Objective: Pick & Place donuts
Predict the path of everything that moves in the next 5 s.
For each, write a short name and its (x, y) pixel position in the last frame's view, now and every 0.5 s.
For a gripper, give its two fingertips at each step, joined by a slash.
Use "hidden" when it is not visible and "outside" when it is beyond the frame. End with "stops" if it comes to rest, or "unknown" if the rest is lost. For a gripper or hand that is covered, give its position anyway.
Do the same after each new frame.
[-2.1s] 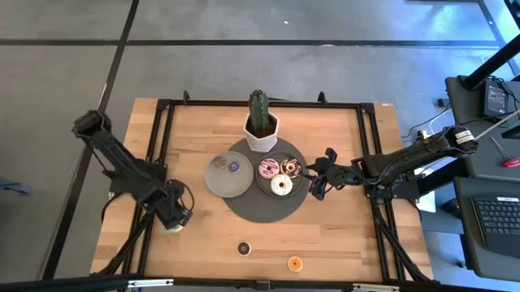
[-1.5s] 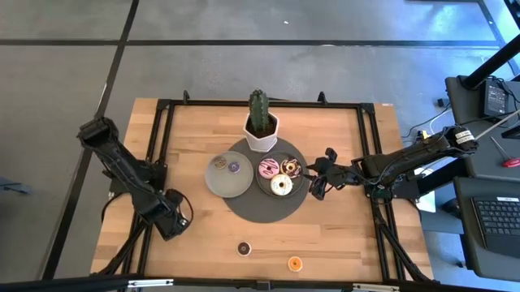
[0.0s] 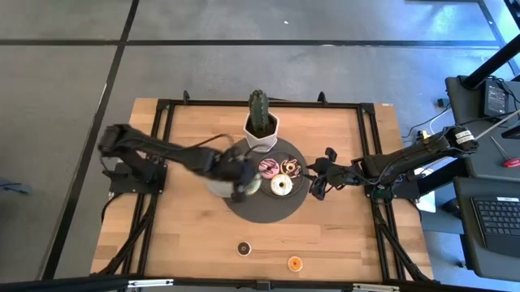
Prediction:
green iced donut: (251, 183) (269, 174) (280, 169) stops
robot's left gripper: (248, 177)/(248, 177) (281, 162)/(281, 162) (280, 163)/(280, 163) (280, 165)/(280, 166) (279, 165)/(280, 167) (279, 163)/(280, 168) (273, 158)/(274, 166) (264, 200)/(262, 208) (251, 232)/(249, 240) (251, 241)/(248, 249) (245, 237)/(244, 245)

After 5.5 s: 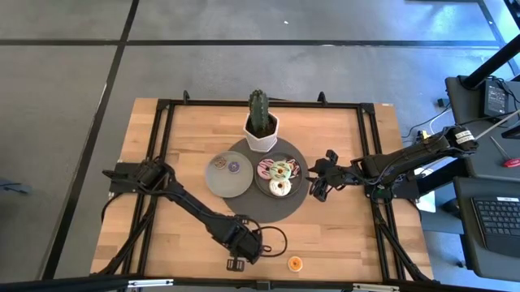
robot's left gripper: (245, 243)/(244, 249) (238, 237)/(238, 238) (229, 188)/(229, 189) (222, 172)/(222, 172) (222, 173)/(222, 174) (221, 174)/(221, 175) (220, 171)/(222, 177) (219, 168)/(222, 174) (224, 168)/(226, 174) (251, 186)/(252, 193) (256, 194)/(256, 201)
robot's right gripper: (305, 178)/(308, 171) (305, 178)/(308, 171) (306, 178)/(308, 171) (305, 176)/(308, 170) (306, 176)/(308, 170) (306, 176)/(308, 170) (306, 176)/(308, 170) (306, 176)/(308, 170) (306, 176)/(308, 170) (303, 210)/(301, 202) (292, 252)/(289, 243)

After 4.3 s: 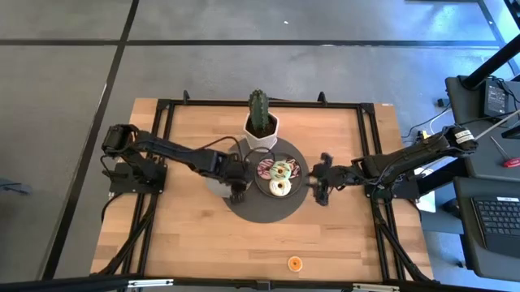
small orange donut: (295, 264) (295, 264) (295, 264) (295, 264) (288, 256) (271, 236) (260, 224) (249, 213) (245, 206) stops
robot's left gripper: (245, 178)/(246, 185) (257, 192)/(257, 199) (254, 199)/(254, 206) (253, 202)/(253, 209) (253, 202)/(253, 209) (248, 213)/(248, 221) (246, 204)/(246, 212) (244, 205)/(244, 213) (231, 210)/(230, 217) (224, 214)/(224, 221) (228, 207)/(229, 215)
robot's right gripper: (303, 183)/(305, 176) (300, 238)/(297, 230) (293, 267)/(290, 258) (293, 262)/(291, 253) (295, 260)/(294, 259) (270, 235)/(269, 233) (256, 211)/(256, 210) (246, 201)/(246, 200) (245, 203)/(245, 203) stops

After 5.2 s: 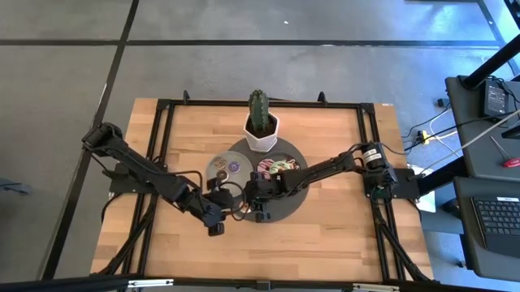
small orange donut: (245, 206) (245, 206) (245, 206) (245, 206) (245, 207) (243, 208) (229, 177) (225, 169) stops
robot's left gripper: (232, 204)/(233, 211) (240, 200)/(241, 207) (244, 200)/(245, 206) (246, 200)/(246, 206) (246, 202)/(246, 205) (246, 204)/(246, 205) (228, 173)/(229, 173) (224, 164)/(224, 164) stops
robot's right gripper: (248, 205)/(248, 199) (263, 194)/(263, 187) (278, 174)/(280, 167) stops

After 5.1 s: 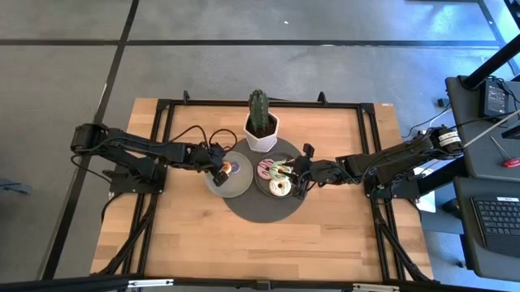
robot's left gripper: (224, 164)/(224, 165) (224, 165)/(224, 165) (223, 164)/(225, 167) (223, 161)/(226, 166) (220, 171)/(220, 179) (208, 165)/(206, 173) (207, 159)/(206, 166) (210, 160)/(209, 167) stops
robot's right gripper: (281, 172)/(282, 165) (281, 172)/(282, 165) (281, 172)/(282, 165) (281, 172)/(282, 165) (293, 176)/(294, 169) (311, 174)/(311, 168) (314, 169)/(314, 164) (314, 166)/(314, 160) (315, 161)/(316, 156) (324, 150)/(327, 145) (329, 145)/(332, 140)

